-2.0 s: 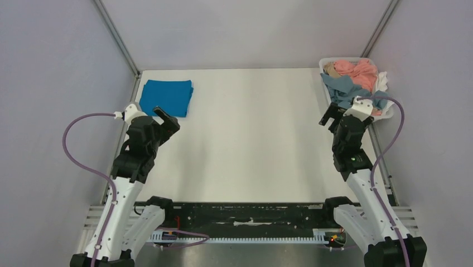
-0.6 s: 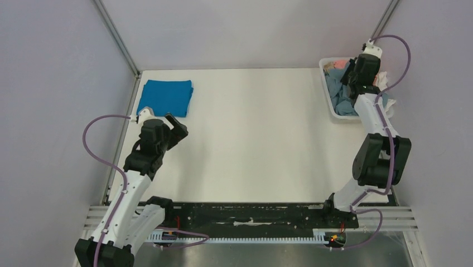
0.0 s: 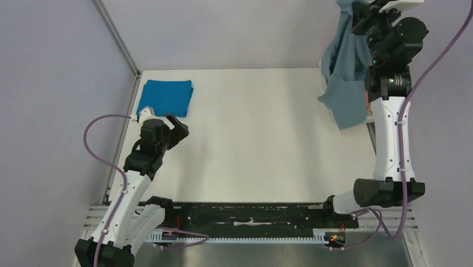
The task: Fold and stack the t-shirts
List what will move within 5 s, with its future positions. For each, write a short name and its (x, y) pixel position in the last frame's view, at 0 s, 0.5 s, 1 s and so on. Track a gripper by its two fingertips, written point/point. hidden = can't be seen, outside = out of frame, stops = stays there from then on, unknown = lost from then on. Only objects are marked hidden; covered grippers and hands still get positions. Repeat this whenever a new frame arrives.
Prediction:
grey-blue t-shirt: (349, 65) (300, 96) (263, 127) (270, 135) (271, 136) (270, 136) (268, 136) (265, 133) (268, 105) (270, 99) (266, 105)
robot's left gripper: (169, 138)/(186, 126) (171, 138)/(187, 126) (173, 143)/(189, 130) (191, 166)/(207, 157) (205, 165)/(216, 160) (214, 167)/(214, 167) (212, 169)/(212, 169) (211, 160)/(211, 160) (190, 107)/(190, 107) (152, 93)/(152, 93) (157, 88)/(157, 88)
robot's right gripper: (357, 1)/(358, 1) outside (298, 68)/(304, 68) (304, 115)/(327, 119) (302, 149)/(324, 153) (295, 173)/(317, 173) (297, 175)/(306, 175) (295, 156)/(295, 156) (319, 74)/(319, 75) (365, 47)/(366, 47) (370, 38)/(370, 38)

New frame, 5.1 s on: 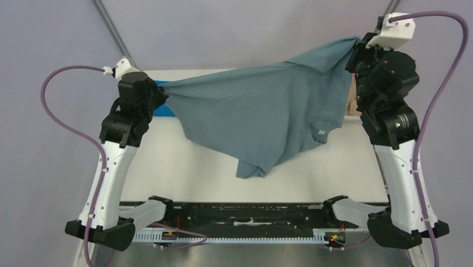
grey-blue t-shirt: (265, 107) (269, 106) (306, 114) (267, 146) (250, 157) (249, 157) (251, 154) (250, 154) (249, 150) (253, 134) (253, 132)
robot's left gripper: (160, 89)/(160, 89) (151, 78)/(151, 78) (92, 88)/(92, 88) (133, 70)/(133, 70) (185, 110)/(185, 110) (192, 99)/(192, 99) (189, 95)/(202, 88) (199, 109)/(214, 103) (197, 137)/(212, 132) (200, 126)/(215, 119) (193, 132)/(208, 125)
robot's right gripper: (362, 40)/(362, 40) (372, 35)/(373, 35) outside (428, 28)/(430, 28) (321, 91)/(322, 91) (309, 84)/(309, 84) (295, 61)/(314, 62) (292, 96)/(312, 97) (292, 133)/(312, 135) (293, 110)/(312, 112) (298, 110)/(320, 111)

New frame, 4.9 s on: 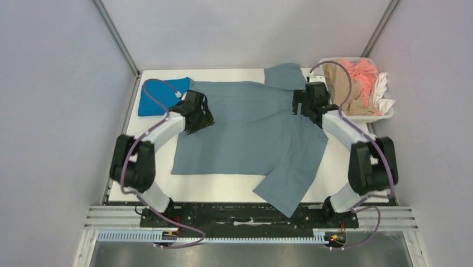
grey-blue t-shirt: (253, 132) (253, 132) (253, 132) (253, 132) (253, 132) (253, 132) (253, 133) (254, 132) (255, 129) (256, 122) (256, 118)
robot's left gripper: (196, 130)/(211, 124) (169, 172)/(182, 161) (175, 172)/(181, 166) (182, 163)/(182, 163) (180, 165)/(180, 165) (180, 167)/(180, 167) (178, 171)/(178, 171) (181, 176)/(181, 176) (185, 164)/(185, 164) (183, 142)/(183, 142) (182, 131)/(182, 131)
robot's right gripper: (297, 109)/(318, 110) (304, 126)/(326, 129) (306, 125)/(328, 129) (305, 128)/(327, 132) (278, 173)/(297, 164) (279, 212)/(290, 199) (290, 203)/(291, 203) (298, 205)/(298, 205) (299, 155)/(300, 155) (307, 126)/(307, 126) (309, 116)/(309, 116)

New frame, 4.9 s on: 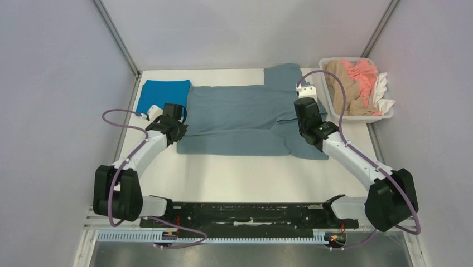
grey-blue t-shirt: (256, 118) (256, 118) (256, 118) (256, 121) (256, 141) (258, 150) (260, 154) stops
robot's left gripper: (181, 132)/(181, 132) (177, 134)/(185, 123) (193, 130)/(205, 119) (210, 134)/(222, 125) (206, 164)/(220, 156) (203, 170)/(217, 162) (195, 169)/(211, 160) (178, 131)/(191, 121) (188, 117)/(196, 110) (185, 121)/(192, 116) (183, 124)/(189, 119)
robot's right gripper: (310, 117)/(310, 117) (298, 104)/(311, 101) (289, 126)/(309, 126) (280, 138)/(299, 139) (288, 158)/(307, 159) (289, 169)/(308, 173) (295, 166)/(315, 171) (291, 145)/(311, 147) stops

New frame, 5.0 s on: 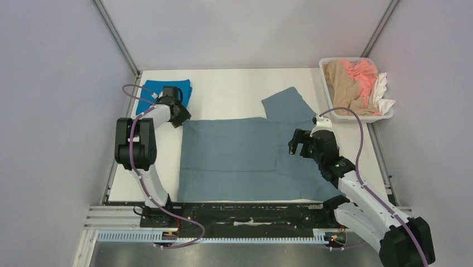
grey-blue t-shirt: (260, 155) (260, 155) (260, 155) (260, 155) (260, 155) (261, 155) (260, 157) (259, 161) (261, 168) stops
robot's left gripper: (183, 124)/(189, 119) (190, 123)/(190, 123) (190, 125)/(190, 125) (188, 127)/(188, 127) (188, 128)/(188, 128) (186, 124)/(186, 124) (187, 122)/(187, 122) (187, 131)/(187, 131) (184, 144)/(184, 144) (181, 150)/(181, 150) (167, 152)/(179, 140)
robot's right gripper: (289, 143)/(310, 144) (289, 139)/(310, 140) (280, 87)/(301, 88) (279, 86)/(297, 85) (285, 93)/(295, 93) (290, 92)/(291, 92) (297, 93)/(297, 93) (308, 120)/(309, 120) (312, 143)/(313, 143) (317, 155)/(317, 155) (301, 179)/(324, 179)

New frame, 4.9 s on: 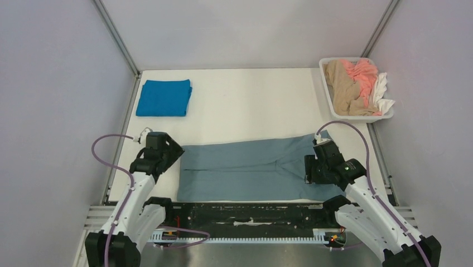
grey-blue t-shirt: (262, 170) (262, 170) (262, 167) (249, 145) (250, 135) stops
robot's left gripper: (171, 160)/(182, 149) (196, 148)/(209, 139) (198, 161)/(211, 153) (204, 166)/(218, 157) (232, 177)/(245, 169) (242, 188)/(258, 183) (225, 180)/(243, 176) (215, 190)/(230, 189) (224, 191)/(224, 191) (224, 190)/(224, 190) (225, 195)/(225, 195)
robot's right gripper: (305, 179)/(319, 178) (290, 160)/(312, 160) (285, 156)/(304, 159) (266, 108)/(283, 112) (244, 79)/(256, 84) (240, 81)/(254, 84) (268, 88)/(286, 88) (273, 166)/(291, 164) (271, 190)/(284, 187) (277, 195)/(278, 195) (280, 197)/(280, 197)

